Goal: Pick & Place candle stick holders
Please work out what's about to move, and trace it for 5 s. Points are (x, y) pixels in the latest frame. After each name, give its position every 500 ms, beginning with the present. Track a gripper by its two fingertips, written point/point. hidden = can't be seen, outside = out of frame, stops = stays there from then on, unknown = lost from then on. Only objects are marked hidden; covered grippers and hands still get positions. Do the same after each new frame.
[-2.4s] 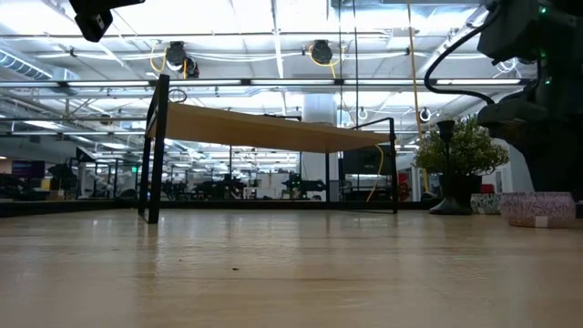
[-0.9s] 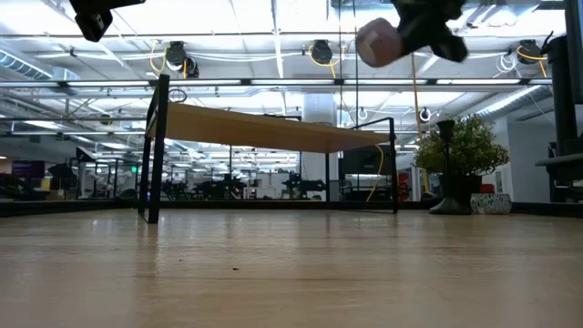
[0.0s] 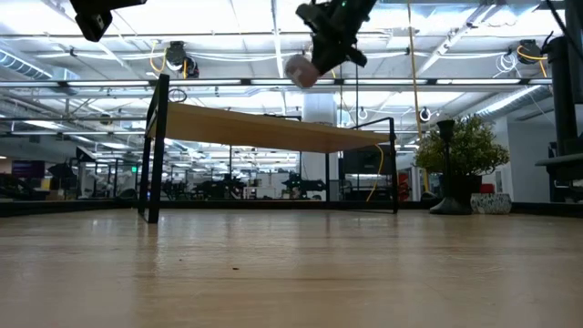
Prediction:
pink patterned candle holder: (302, 71) (304, 92) (305, 111) (302, 115) (297, 121) stops
robot's right gripper: (313, 80)/(313, 80) (310, 107)/(310, 107) (315, 114)/(315, 114) (312, 118)/(312, 118) (308, 116)/(309, 116) (328, 88)/(328, 89) (446, 91)/(448, 91) (520, 109)/(522, 109) (552, 144)/(555, 143) (514, 146)/(517, 146) (490, 139)/(492, 139)

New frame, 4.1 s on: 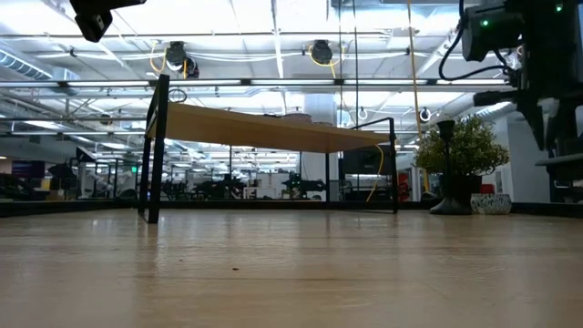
robot's right gripper: (547, 148)/(550, 148) (502, 145)/(505, 145) (490, 142)/(492, 143) (493, 167)/(495, 167) (494, 178)/(498, 178) (503, 177)/(515, 177) (511, 199)/(526, 199) (507, 205)/(521, 206) (502, 203)/(516, 204) (498, 200)/(511, 201) (508, 201)/(509, 201)

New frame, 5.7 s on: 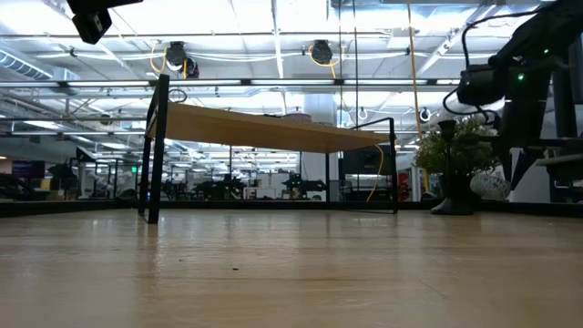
black-and-white patterned candle holder: (490, 187) (480, 163) (466, 136) (434, 89) (407, 51) (383, 20) (360, 3) (344, 15) (343, 44) (346, 72) (343, 92)
robot's right gripper: (507, 189)/(507, 189) (507, 173)/(507, 173) (481, 146)/(481, 146) (440, 97)/(440, 97) (410, 57)/(410, 57) (390, 32)/(390, 32) (361, 12)/(361, 12) (354, 26)/(354, 26) (352, 56)/(352, 56) (358, 81)/(358, 81) (356, 95)/(356, 95)

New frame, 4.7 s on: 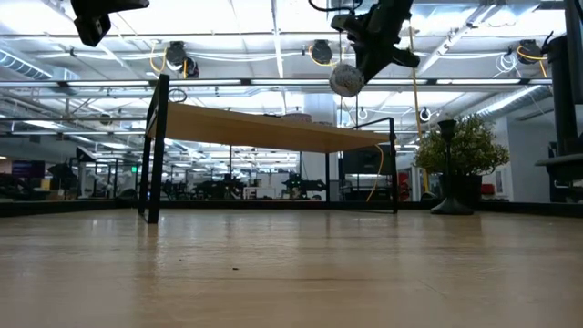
black-and-white patterned candle holder: (346, 80) (341, 100) (335, 109) (336, 114) (336, 118) stops
robot's right gripper: (359, 87)/(359, 87) (353, 106)/(353, 106) (347, 115)/(347, 115) (348, 115)/(349, 116) (347, 119)/(349, 119) (352, 92)/(353, 92) (414, 78)/(415, 78) (440, 77)/(442, 77) (451, 77)/(454, 80) (465, 107)/(464, 107) (460, 105)/(459, 106)

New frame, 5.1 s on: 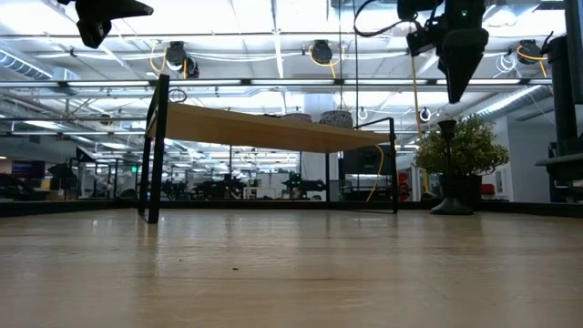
tall black candlestick holder: (449, 169) (449, 169) (449, 169) (451, 169) (453, 169) (445, 148) (406, 106) (345, 67) (295, 34) (290, 24) (287, 18)
robot's left gripper: (154, 10)/outside (154, 10)/outside (154, 10)/outside (154, 11)/outside (155, 9)/outside outside outside outside outside (304, 8)/outside (326, 13)/outside
robot's right gripper: (455, 103)/(455, 104) (446, 105)/(447, 107) (446, 118)/(448, 120) (447, 138)/(449, 138) (449, 138)/(449, 138) (450, 114)/(450, 114) (423, 45)/(423, 46) (364, 3)/(364, 5) outside outside outside

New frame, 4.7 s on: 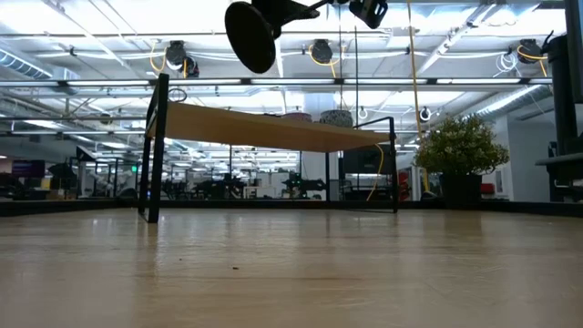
tall black candlestick holder: (288, 20) (286, 17) (283, 13) (277, 16) (274, 30) (267, 25) (238, 35) (213, 54) (197, 76) (193, 83) (190, 86)
robot's left gripper: (316, 15)/outside (326, 15)/outside (330, 0)/outside outside (317, 25)/(318, 20) (292, 0)/outside (244, 2)/(246, 0) (222, 27)/(223, 25) (209, 52)/(211, 51) (204, 60)/(206, 60) (204, 68)/(209, 67)
robot's right gripper: outside outside outside outside outside outside outside (373, 3)/(371, 12) stops

